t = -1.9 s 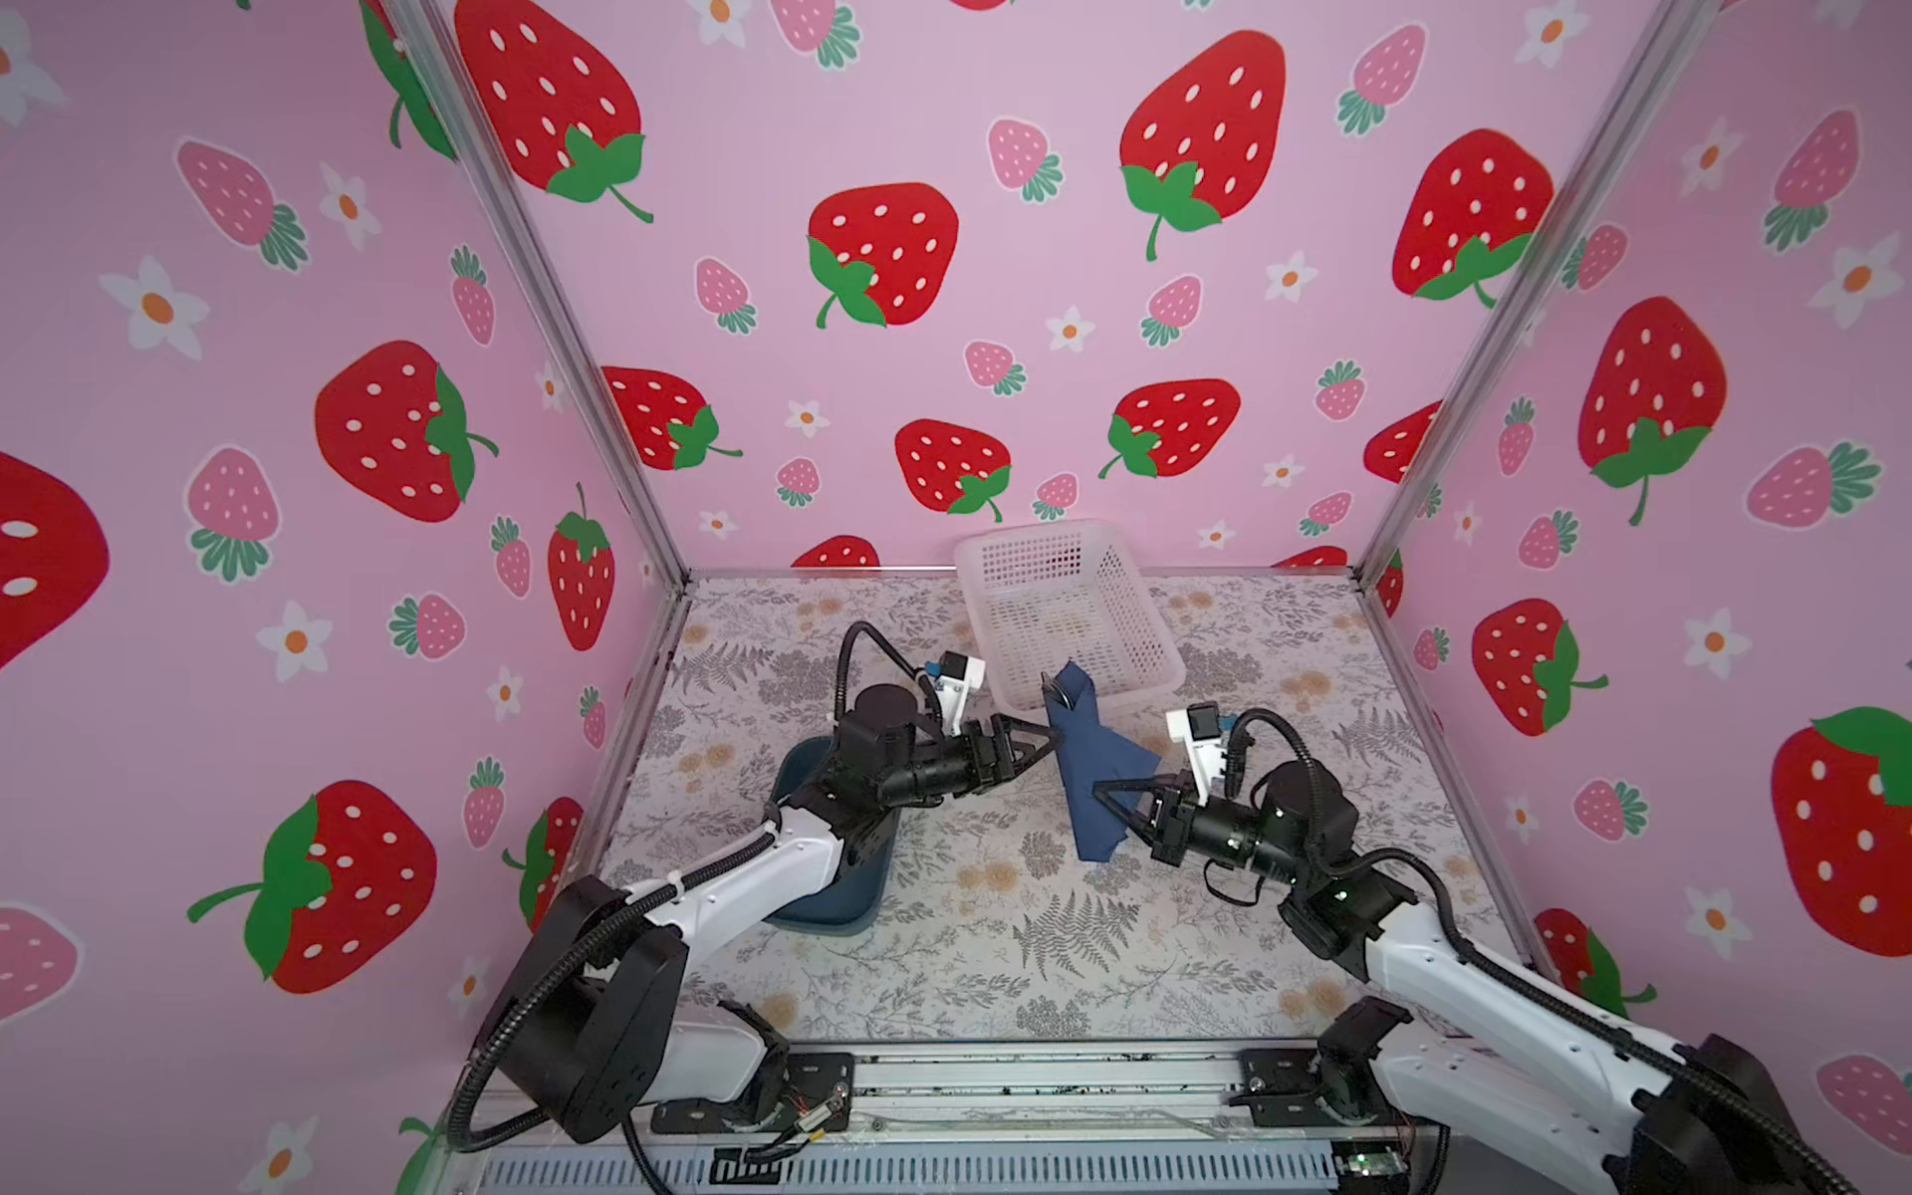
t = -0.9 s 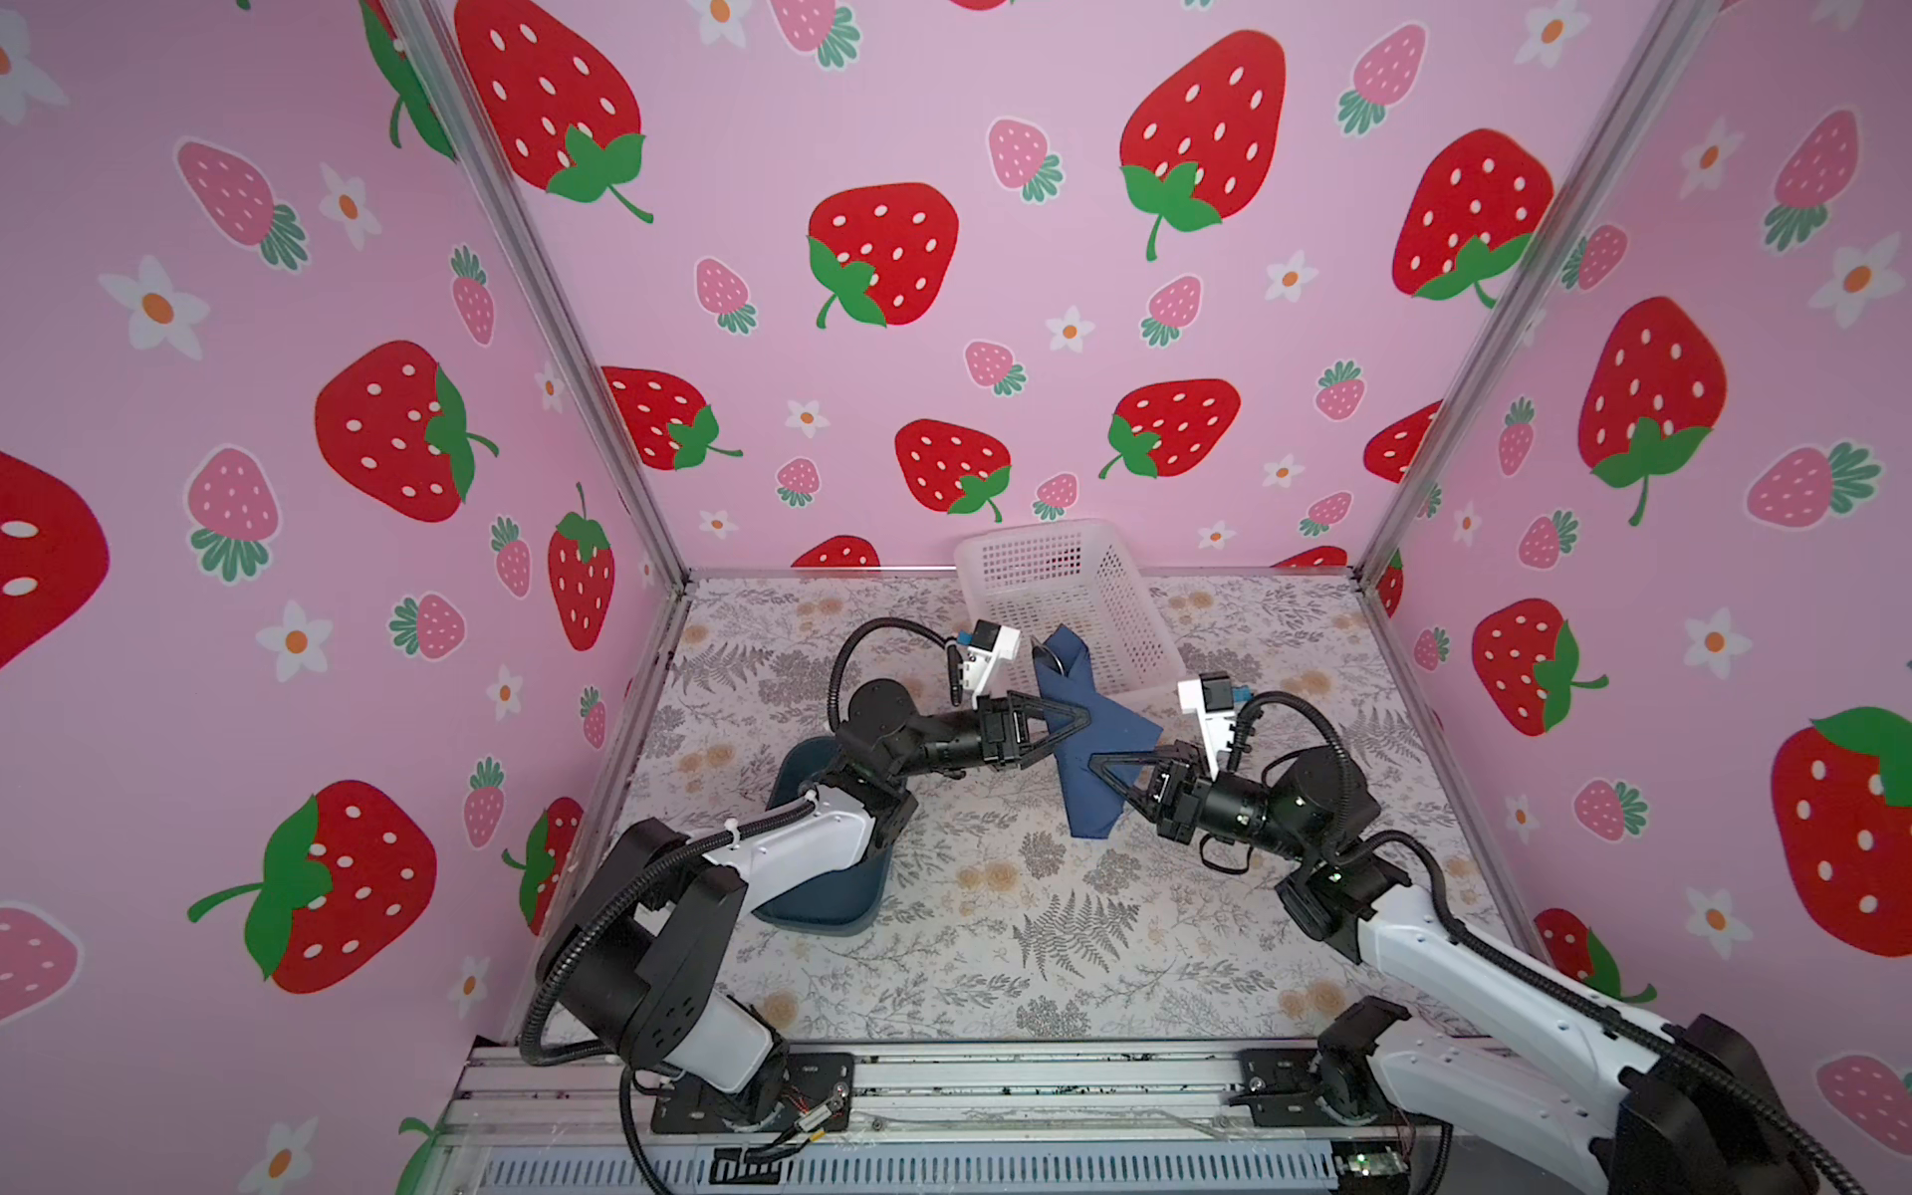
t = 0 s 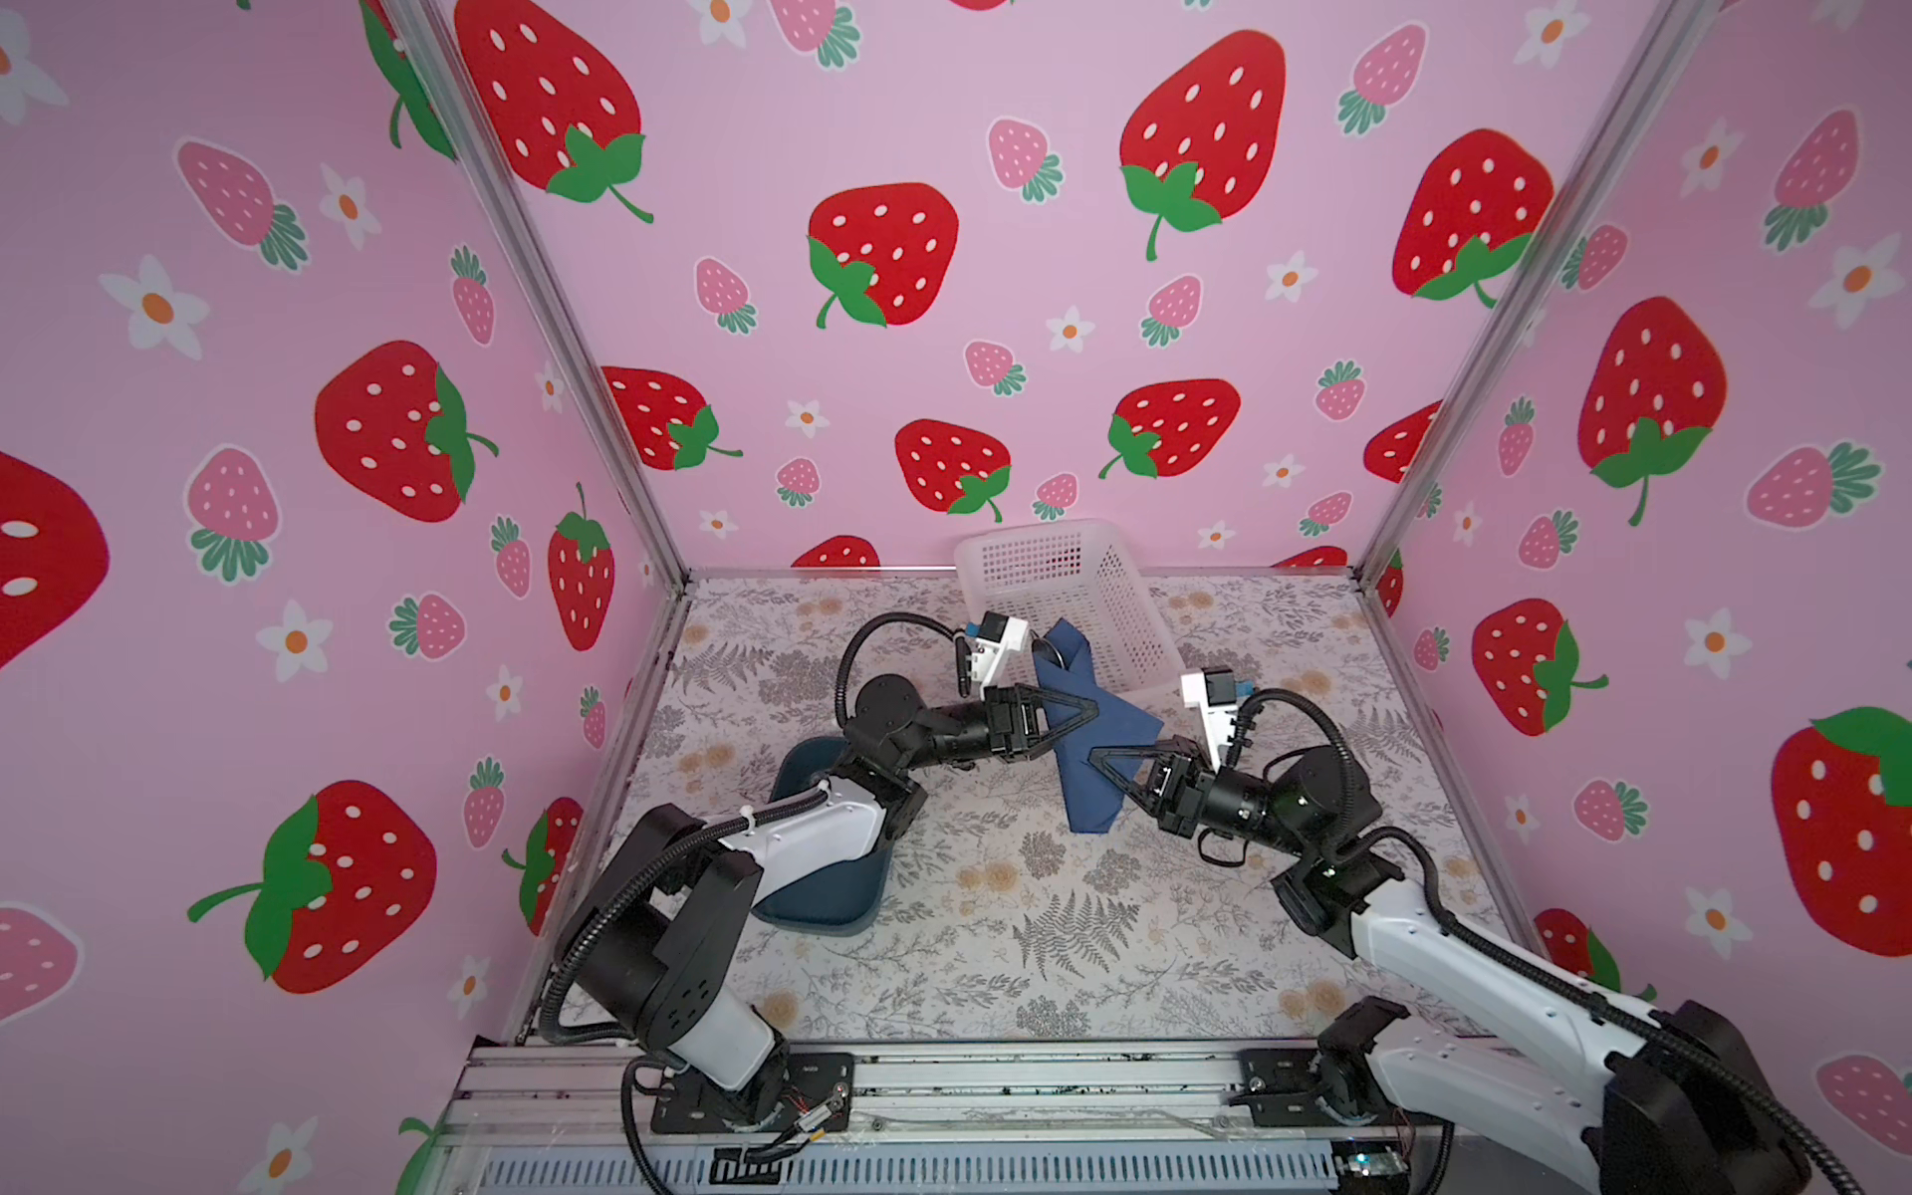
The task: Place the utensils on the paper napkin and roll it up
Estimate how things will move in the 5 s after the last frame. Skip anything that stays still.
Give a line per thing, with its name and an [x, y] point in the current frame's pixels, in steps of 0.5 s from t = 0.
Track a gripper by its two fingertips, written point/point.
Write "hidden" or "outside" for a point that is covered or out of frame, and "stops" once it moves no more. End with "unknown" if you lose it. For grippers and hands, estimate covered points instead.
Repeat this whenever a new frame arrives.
robot's right gripper: [1092, 753]/[1092, 752] [1095, 750]/[1095, 750] [1096, 749]/[1096, 748] [1113, 746]/[1122, 743] [1150, 715]/[1158, 712] [1090, 732]/[1100, 730] [1079, 740]/[1094, 738] [1071, 742]/[1088, 739] [1065, 754]/[1080, 750] [1052, 758]/[1064, 753] [1050, 762]/[1057, 758]

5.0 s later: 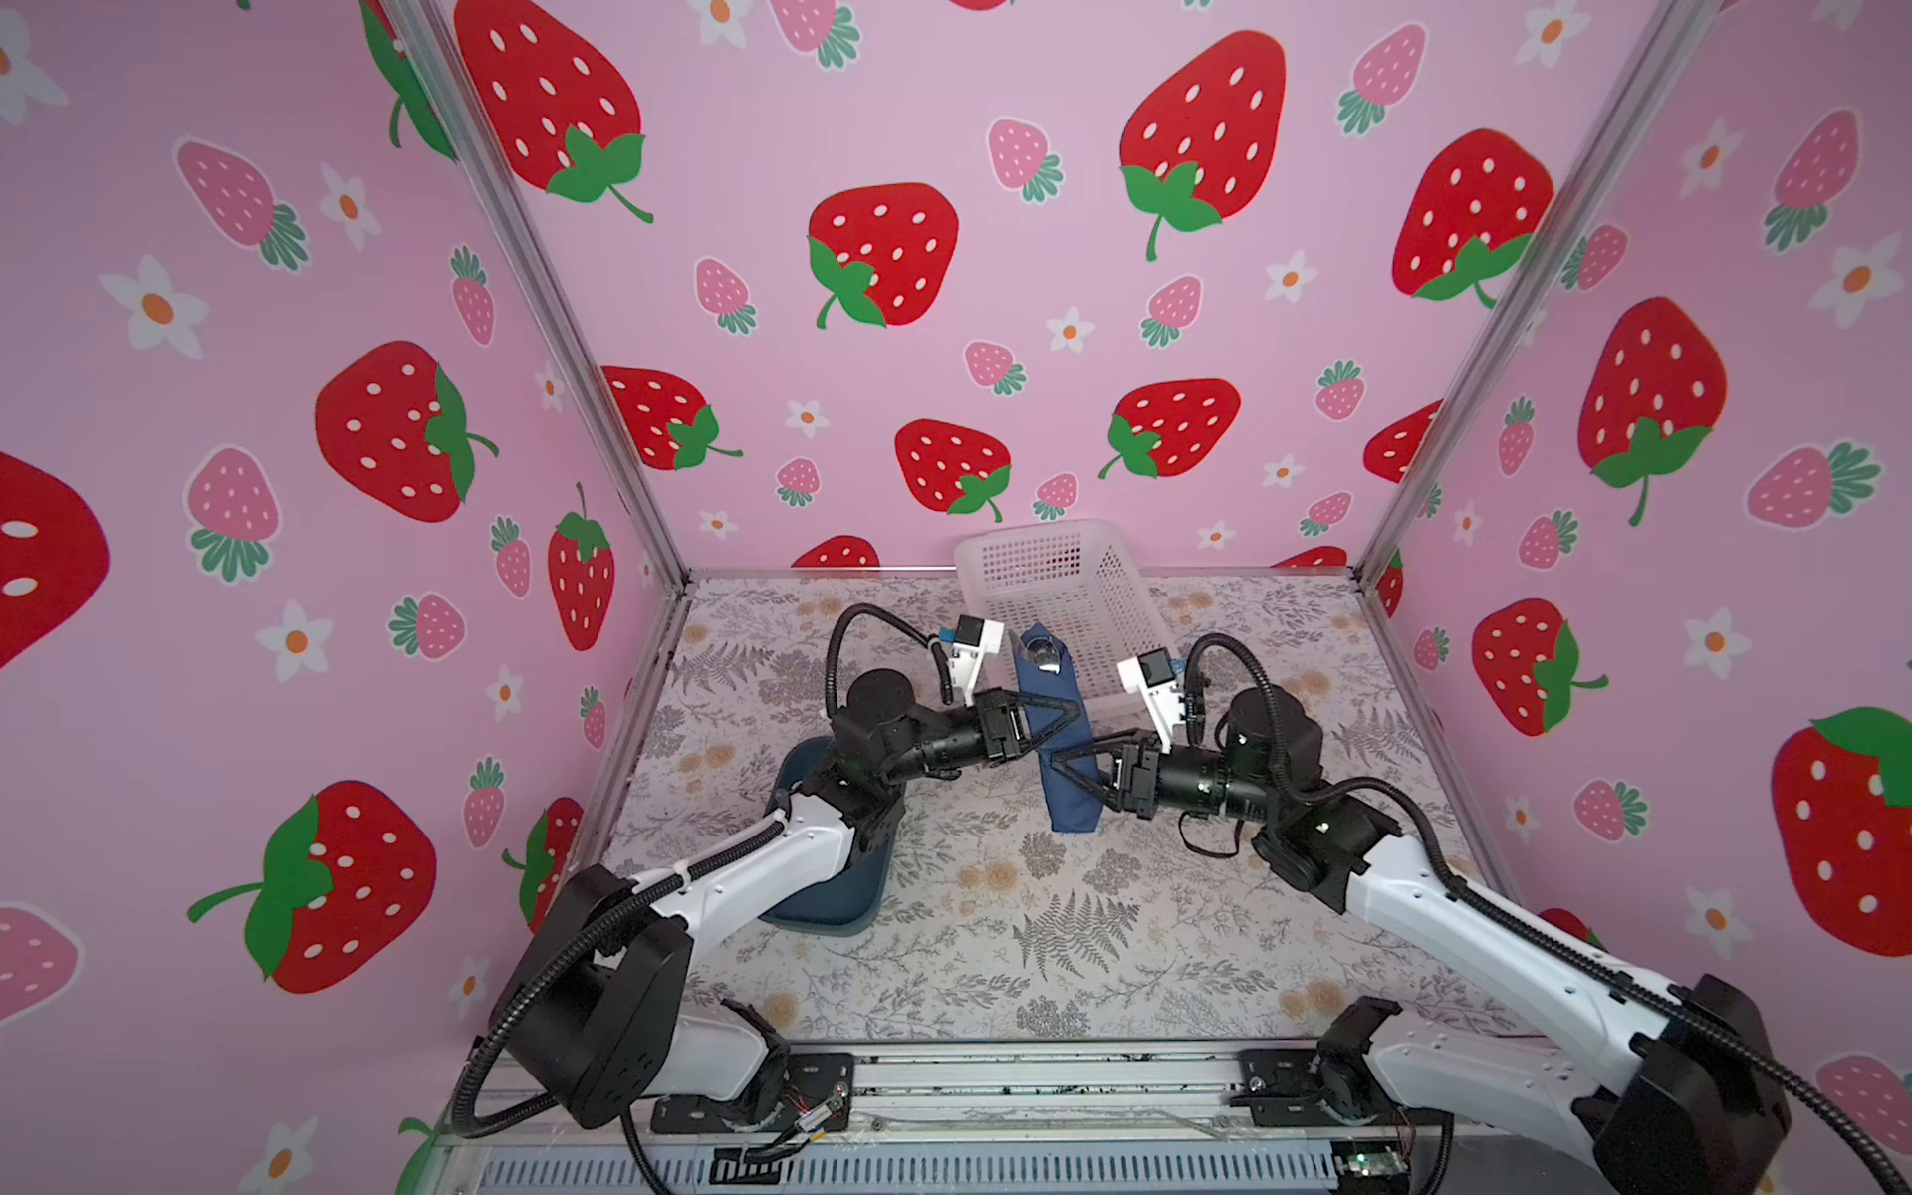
blue napkin roll with utensils: [1061, 729] [1061, 733] [1061, 740] [1064, 735] [1067, 738] [1067, 738] [1067, 735] [1069, 729] [1092, 723] stops
robot's right gripper: [1050, 762]/[1058, 757] [1044, 768]/[1047, 765] [1047, 772]/[1048, 771] [1051, 768]/[1053, 767] [1058, 771]/[1061, 768] [1059, 773]/[1061, 771] [1060, 770]/[1061, 768] [1063, 762]/[1064, 760] [1070, 755]/[1072, 754] [1097, 748]/[1099, 748] [1083, 757]/[1085, 756]

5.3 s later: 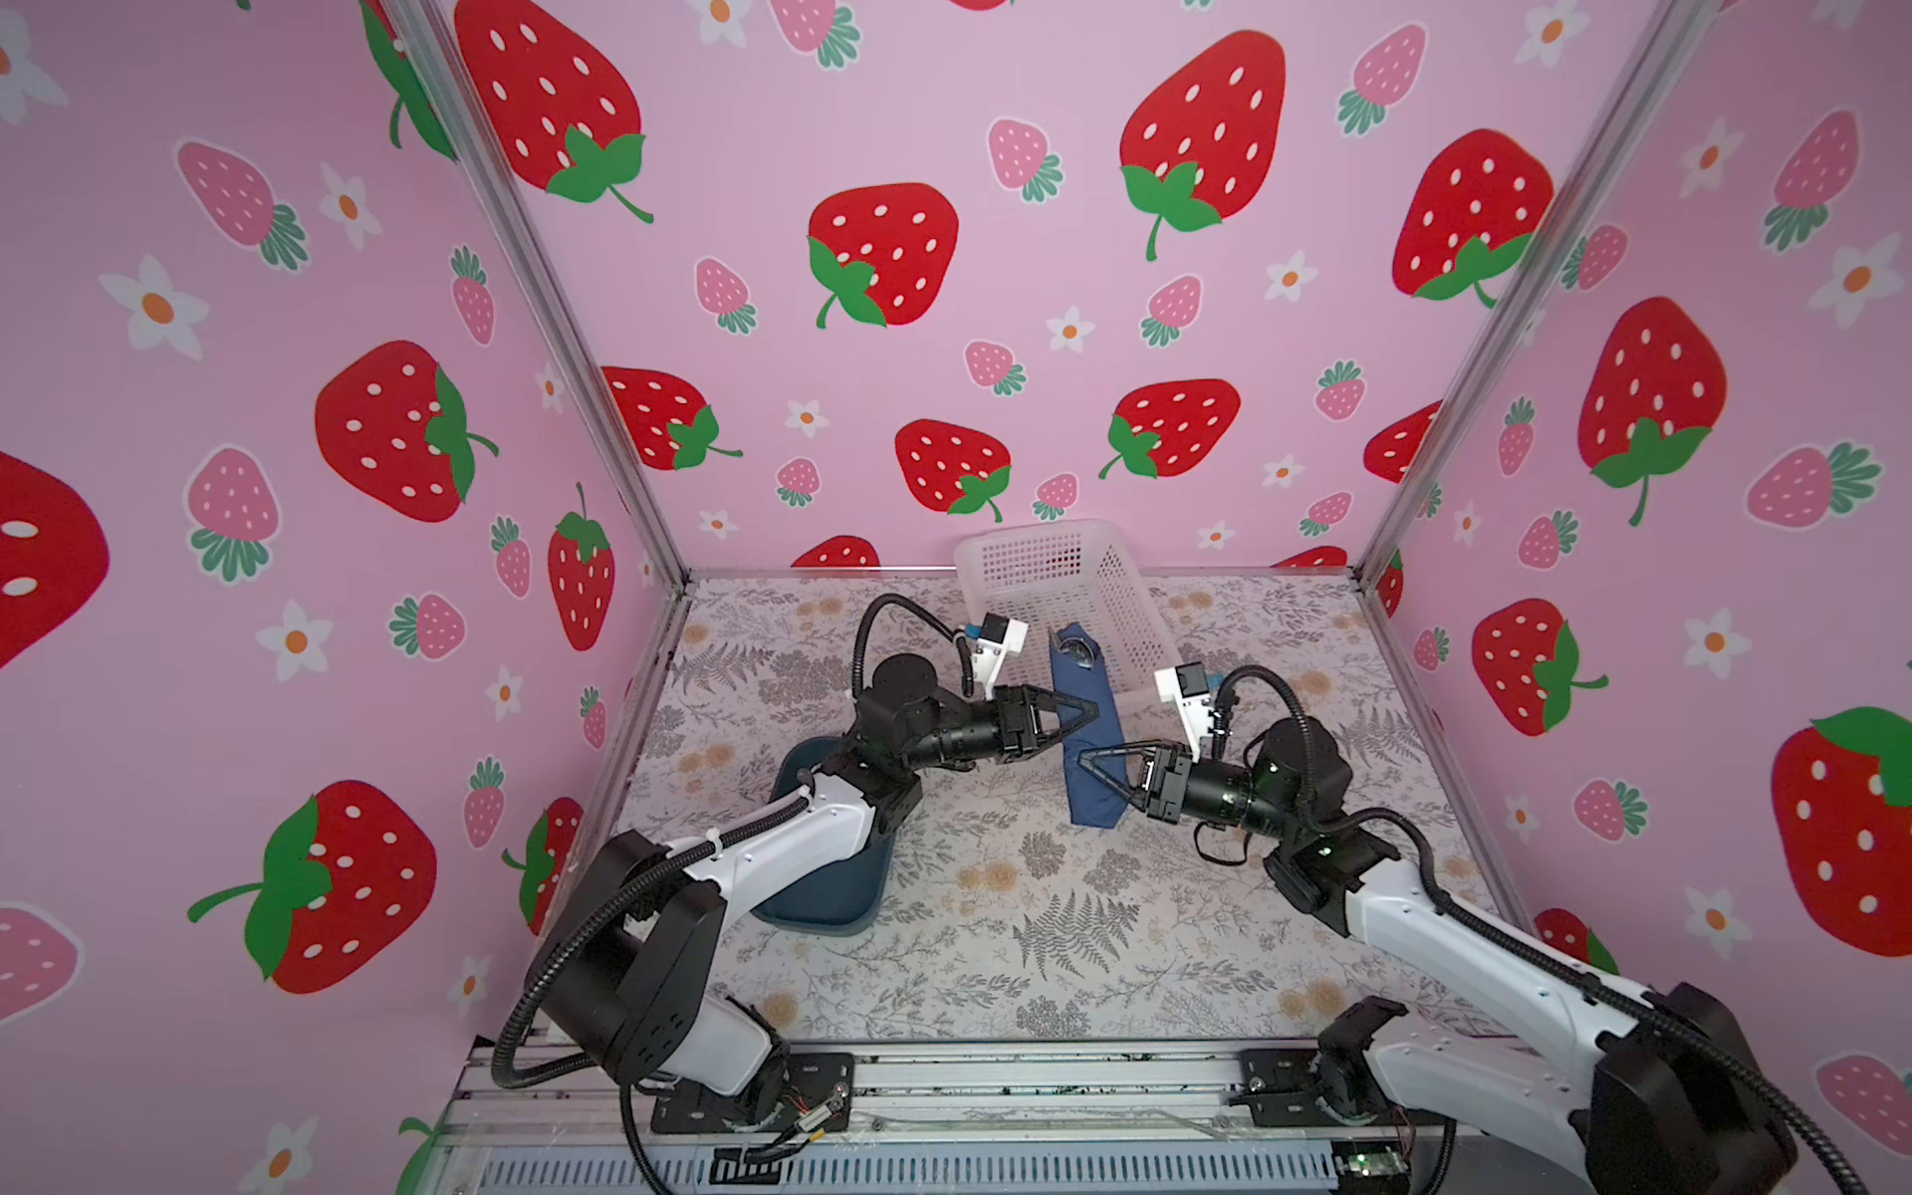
blue napkin roll with utensils: [1087, 726] [1085, 725] [1064, 722] [1015, 719] [1002, 730] [1005, 737] [1008, 741] [1023, 730] [1057, 720] [1083, 734] [1092, 747]
white plastic basket: [1067, 621] [1067, 621] [1067, 621] [1067, 621] [1065, 622] [1061, 635] [1056, 671] [1041, 716] stops
robot's left gripper: [1088, 716]/[1095, 712] [1090, 711]/[1091, 710] [1064, 704]/[1065, 703] [1010, 703]/[1012, 703] [999, 713]/[1000, 713] [1001, 719]/[1002, 719] [1008, 727]/[1010, 726] [1023, 721]/[1024, 719] [1060, 708]/[1063, 707] [1096, 720]/[1098, 719] [1108, 738]/[1110, 737]
robot's right gripper: [1081, 757]/[1082, 757] [1081, 756]/[1082, 755] [1105, 730]/[1114, 728] [1116, 689]/[1150, 713] [1164, 611]/[1201, 626] [1134, 668]/[1154, 675] [1114, 749]/[1139, 751] [1098, 802]/[1132, 806] [1131, 766]/[1170, 778] stops

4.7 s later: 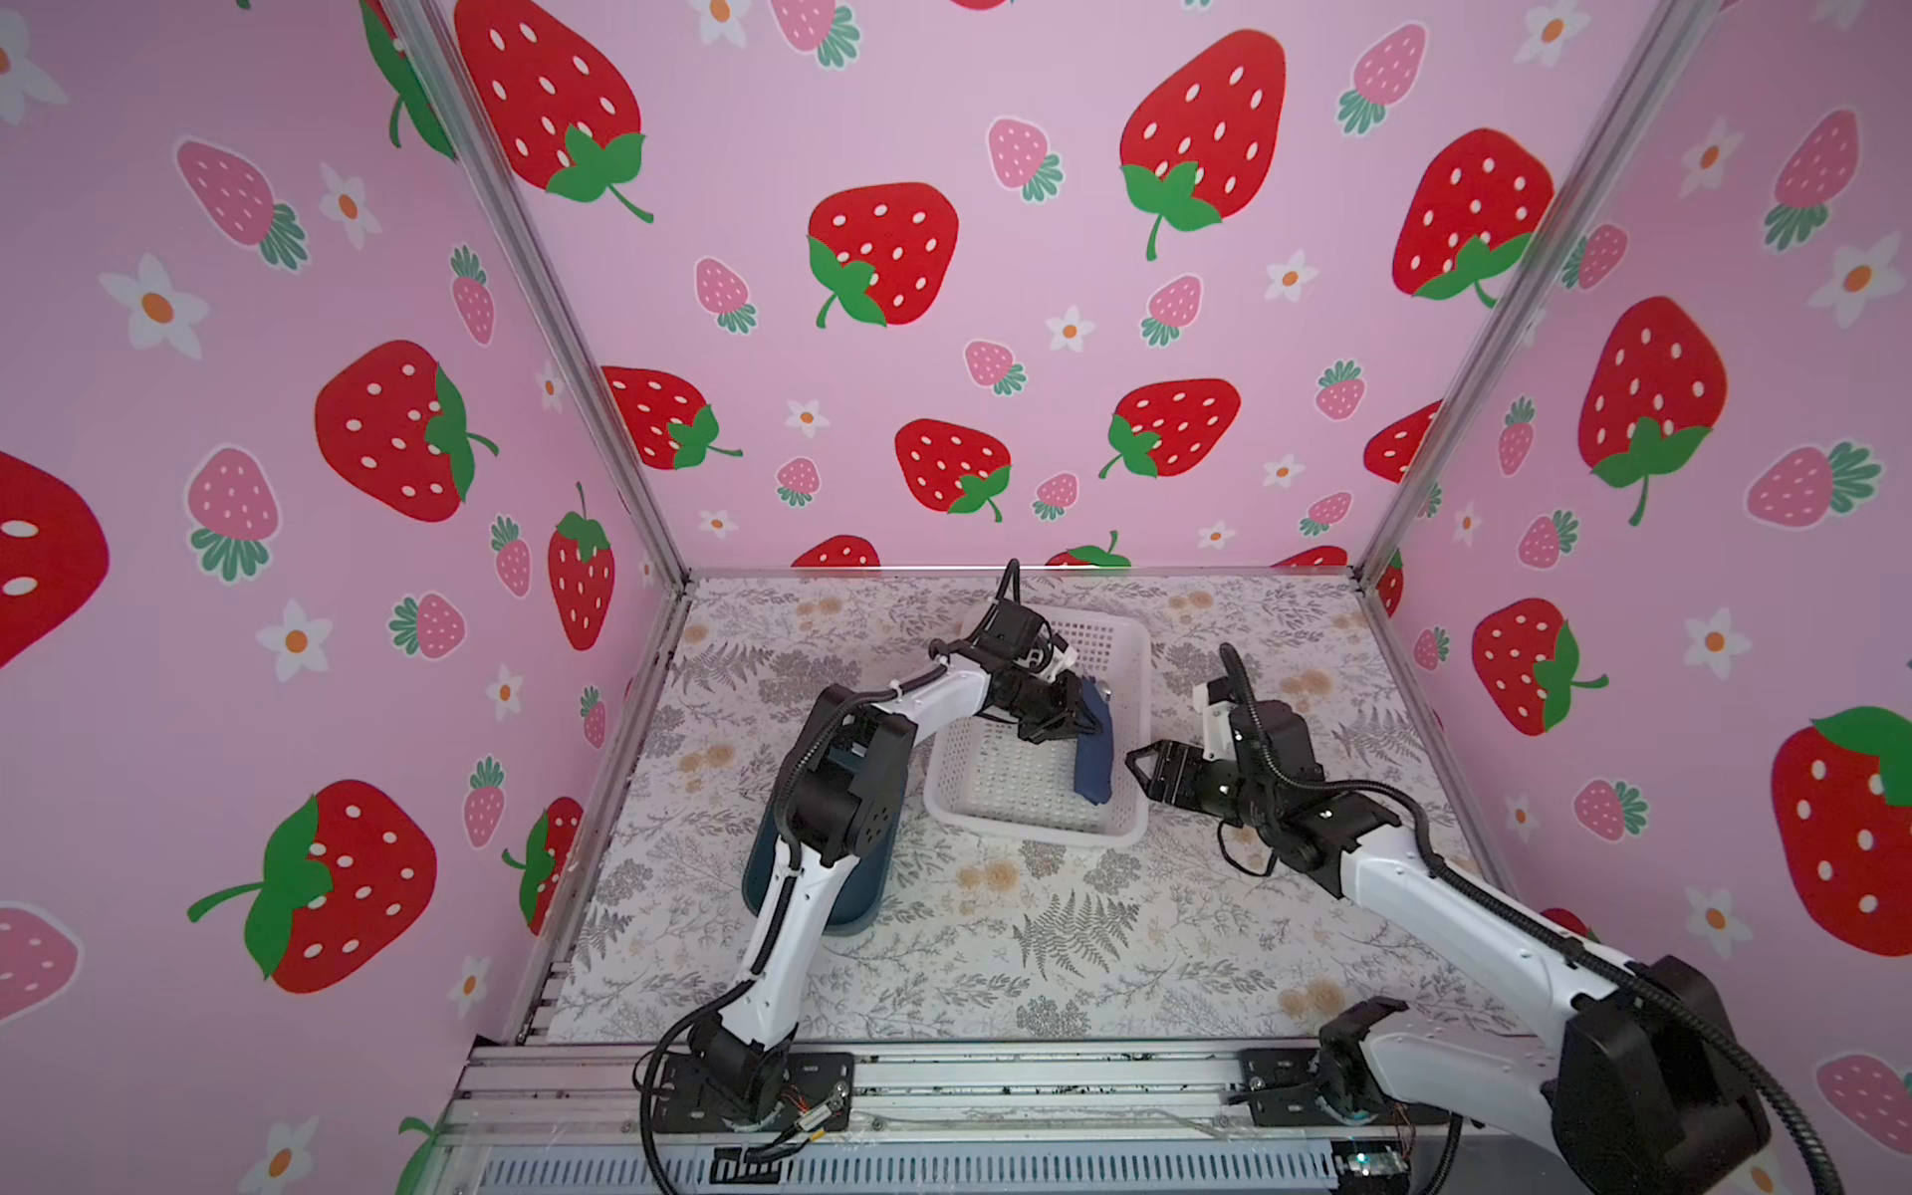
robot's left gripper: [1102, 731]/[1104, 729] [1105, 743]/[1108, 742] [1097, 746]/[1109, 741] [1077, 740]/[1108, 731] [1074, 745]/[1092, 740] [1083, 751]/[1097, 745] [1064, 733]/[1095, 722] [906, 696]/[964, 691] [692, 743]/[767, 715] [711, 738]/[779, 717] [730, 717]/[797, 700]
robot's right gripper: [1129, 756]/[1165, 770] [1127, 759]/[1163, 772] [1126, 759]/[1162, 773] [1126, 760]/[1162, 773] [1125, 760]/[1161, 773] [1125, 764]/[1161, 778] [1178, 731]/[1234, 750] [1279, 737]/[1358, 760] [1273, 720]/[1350, 733] stops

